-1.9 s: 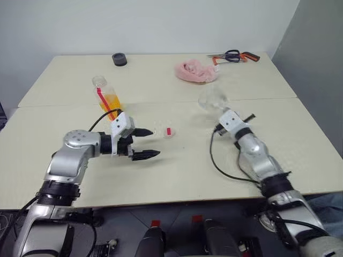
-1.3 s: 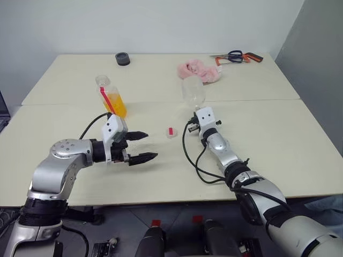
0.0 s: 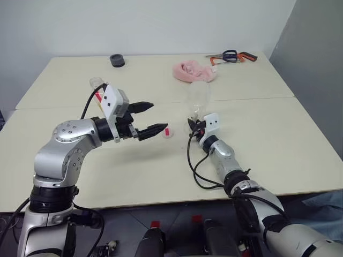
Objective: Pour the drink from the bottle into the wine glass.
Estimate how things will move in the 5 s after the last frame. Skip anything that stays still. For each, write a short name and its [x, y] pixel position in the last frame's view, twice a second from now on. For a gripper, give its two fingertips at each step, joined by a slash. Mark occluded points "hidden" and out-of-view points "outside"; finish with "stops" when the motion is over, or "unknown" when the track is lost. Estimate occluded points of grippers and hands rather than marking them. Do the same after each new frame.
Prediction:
clear wine glass: [197, 107] [195, 107] [195, 108] [196, 107] [196, 107] [195, 106] [191, 106] [186, 106] [184, 107] [185, 107] [187, 107]
left gripper: [154, 105]/[168, 124] [158, 102]/[172, 123] [150, 111]/[164, 130] [141, 121]/[155, 138] [137, 122]/[152, 138] [137, 119]/[152, 135] [140, 114]/[154, 132] [142, 109]/[157, 128] [143, 106]/[159, 125] [145, 105]/[160, 123] [120, 115]/[141, 125]
right gripper: [188, 118]/[194, 117] [181, 122]/[198, 117] [184, 123]/[202, 118] [188, 123]/[206, 119] [188, 119]/[200, 118] [186, 117]/[193, 116] [179, 119]/[191, 115] [173, 121]/[189, 115] [174, 124]/[191, 117] [178, 128]/[195, 120] [180, 140]/[195, 128]

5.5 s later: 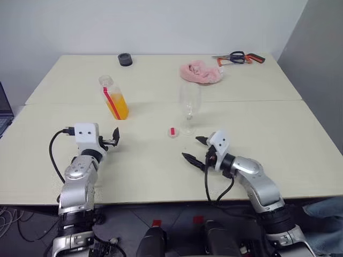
orange drink bottle with red stripe: [114, 98] [114, 98] [115, 97] [126, 94] [139, 89] [156, 86] [165, 81] [175, 75] [175, 70] [174, 65] [174, 63]
left gripper: [89, 126]/[118, 127] [89, 113]/[117, 113] [96, 101]/[122, 102] [112, 92]/[134, 94] [128, 84]/[147, 87] [149, 78]/[163, 86] [165, 72]/[172, 83] [180, 66]/[180, 80] [183, 63]/[181, 78] [182, 59]/[180, 75] [182, 56]/[179, 73]
right gripper: [182, 153]/[195, 138] [174, 150]/[187, 134] [169, 145]/[184, 128] [175, 142]/[190, 126] [182, 140]/[198, 123] [192, 131]/[210, 116] [197, 123]/[215, 109] [201, 114]/[221, 102] [199, 111]/[220, 99] [200, 112]/[220, 99] [201, 114]/[220, 100]

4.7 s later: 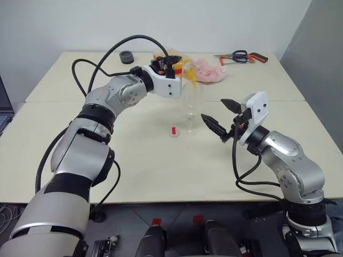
orange drink bottle with red stripe: [174, 64] [173, 62] [173, 62] [173, 62] [173, 62] [173, 62] [173, 61] [173, 61] [174, 61] [174, 63] [158, 74]
left gripper: [182, 57]/[180, 73] [182, 56]/[179, 72] [181, 56]/[178, 72] [182, 56]/[179, 72] [182, 56]/[179, 72] [182, 56]/[179, 72] [182, 55]/[179, 72] [183, 55]/[179, 72] [183, 55]/[180, 72] [180, 54]/[180, 70] [157, 64]/[164, 74]
right gripper: [201, 114]/[220, 100] [201, 115]/[220, 101] [200, 115]/[219, 101] [200, 116]/[219, 102] [200, 117]/[218, 102] [200, 117]/[218, 103] [199, 118]/[217, 104] [199, 119]/[217, 105] [199, 120]/[217, 105] [198, 119]/[216, 104] [189, 124]/[207, 107]

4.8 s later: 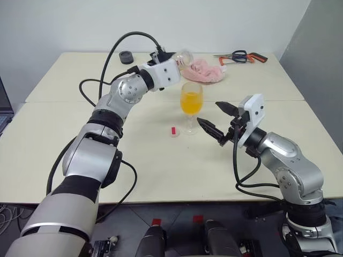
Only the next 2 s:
orange drink bottle with red stripe: [173, 65] [136, 88] [127, 95] [125, 96] [124, 96]
left gripper: [176, 52]/[179, 67] [128, 80]/[142, 84] [113, 92]/[133, 93] [109, 100]/[133, 101] [100, 104]/[128, 105]
right gripper: [197, 118]/[215, 103] [178, 133]/[194, 114] [177, 137]/[192, 119] [184, 141]/[200, 123] [197, 139]/[215, 123]

